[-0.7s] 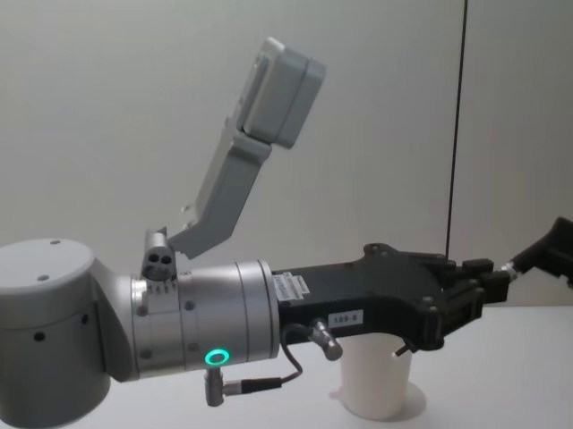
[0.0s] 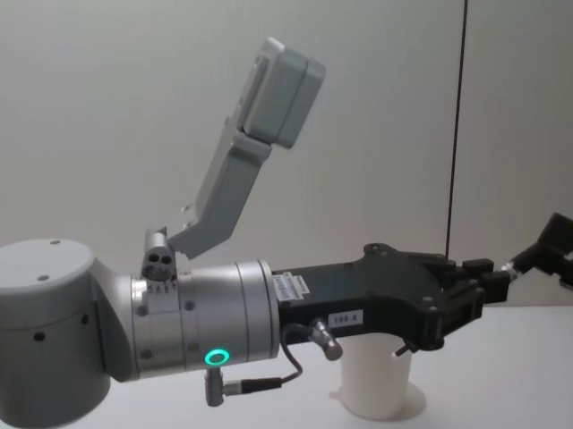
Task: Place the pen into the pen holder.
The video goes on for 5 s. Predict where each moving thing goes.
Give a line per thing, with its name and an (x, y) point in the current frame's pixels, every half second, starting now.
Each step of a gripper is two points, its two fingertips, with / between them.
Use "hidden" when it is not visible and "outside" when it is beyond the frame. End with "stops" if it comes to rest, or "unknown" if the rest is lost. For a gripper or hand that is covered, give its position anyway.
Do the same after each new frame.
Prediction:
black pen with silver band: (483, 289) (483, 289) (483, 288) (483, 286) (483, 285) (484, 285) (491, 282) (478, 259) (460, 232) hidden hidden
left gripper: (503, 285)/(489, 271) (503, 285)/(489, 271) (503, 285)/(489, 270) (503, 285)/(488, 270) (513, 291)/(485, 267) (532, 305)/(472, 258) (538, 310)/(466, 254) stops
right gripper: (549, 232)/(540, 250) (542, 233)/(536, 249) (539, 232)/(537, 245) (543, 228)/(543, 240) (543, 225)/(543, 237) (541, 223)/(542, 235) (547, 215)/(547, 227) (523, 194)/(526, 204) (492, 169)/(497, 178) (461, 178)/(469, 183) (430, 197)/(442, 197)

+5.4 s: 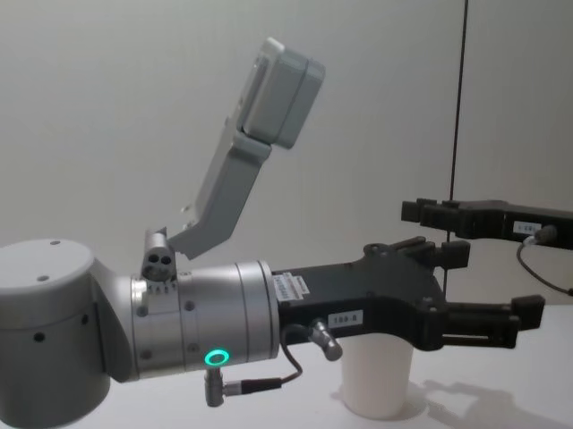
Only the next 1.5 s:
right gripper: (406, 212)/(420, 208) (398, 213)/(426, 207) (399, 208)/(435, 201) (401, 206)/(437, 199)

